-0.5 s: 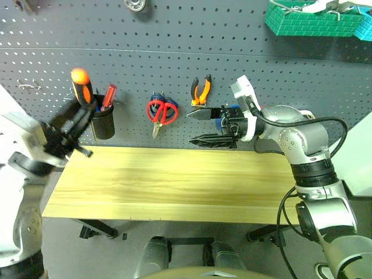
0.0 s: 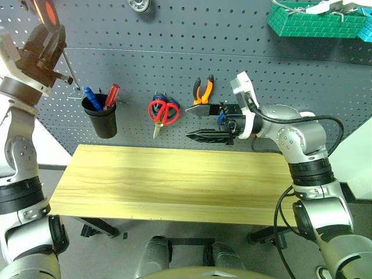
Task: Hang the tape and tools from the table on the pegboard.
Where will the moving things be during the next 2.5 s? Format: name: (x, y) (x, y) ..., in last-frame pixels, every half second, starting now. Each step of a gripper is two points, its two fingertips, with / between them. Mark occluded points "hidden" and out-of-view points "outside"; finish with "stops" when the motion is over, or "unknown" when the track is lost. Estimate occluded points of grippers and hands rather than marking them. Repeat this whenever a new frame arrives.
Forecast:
orange and black screwdriver: (56, 32) (80, 63) (105, 108) (98, 110) (82, 109) (65, 106)
left gripper: (44, 24)/(62, 25) (71, 59)/(86, 59) (69, 71)/(99, 78) (86, 93)/(113, 106) (118, 149)/(134, 169) (137, 164)/(146, 187)
right gripper: (185, 110)/(185, 135) (189, 108)/(188, 133) (195, 99)/(191, 122) (200, 113)/(196, 136) (212, 147)/(208, 169) (214, 158)/(208, 181)

